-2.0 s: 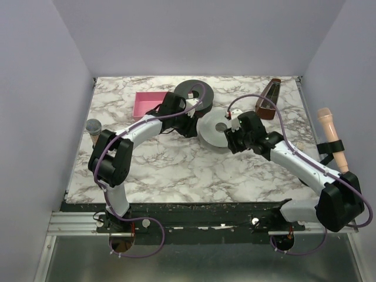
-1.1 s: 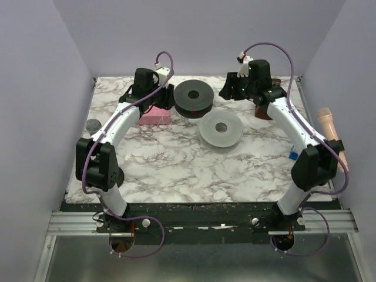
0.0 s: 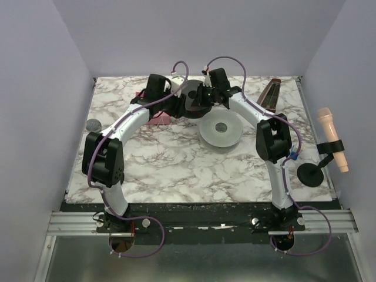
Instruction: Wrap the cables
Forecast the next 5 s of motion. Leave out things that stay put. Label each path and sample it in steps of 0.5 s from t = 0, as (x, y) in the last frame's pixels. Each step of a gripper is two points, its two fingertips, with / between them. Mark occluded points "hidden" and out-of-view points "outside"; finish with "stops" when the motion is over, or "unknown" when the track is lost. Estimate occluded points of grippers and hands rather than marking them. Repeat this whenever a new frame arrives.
thin red wire: (197, 113) hidden hidden (194, 132) (195, 135) hidden hidden hidden hidden hidden (190, 134)
robot's left gripper: (180, 109)/(187, 113) (186, 113)/(191, 121) (189, 115)/(190, 117) (188, 123)/(188, 123) (188, 141)/(188, 141) (198, 149)/(198, 149) (220, 151)/(220, 151) (240, 152)/(240, 152) (242, 140)/(242, 140) (239, 142)/(239, 142) (236, 141)/(236, 142)
robot's right gripper: (191, 106)/(193, 106) (189, 114)/(190, 114) (189, 114)/(190, 114) (189, 112)/(190, 112) (207, 100)/(209, 101) (232, 120)/(240, 122) (233, 124)/(236, 126) (233, 129)/(233, 129) (232, 132)/(232, 132) stops

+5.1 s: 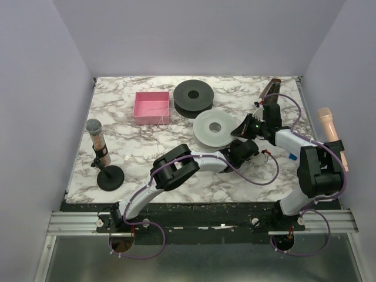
translucent white spool: (215, 129) (214, 129) (214, 129) (214, 129) (215, 129) (217, 131) (227, 134) (232, 136) stops
thin red wire: (190, 134) (188, 134) (189, 134) (189, 134) hidden (192, 136) (200, 141) (207, 144) stops
robot's left gripper: (236, 140)/(236, 142) (239, 140)/(239, 146) (248, 151)/(247, 161) (236, 160)/(235, 170) (187, 150)/(188, 160) (171, 140)/(176, 148) (171, 137)/(175, 145) (170, 137)/(175, 145) (155, 116)/(163, 123) (135, 120)/(148, 123) (124, 132)/(142, 132)
robot's right gripper: (232, 133)/(232, 133) (232, 134)/(232, 134) (234, 132)/(235, 132) (235, 113)/(240, 112) (213, 127)/(213, 127) (217, 132)/(217, 132) (232, 134)/(232, 134) (231, 133)/(231, 133) (233, 111)/(234, 110) (243, 124)/(261, 122) (260, 130)/(280, 133)

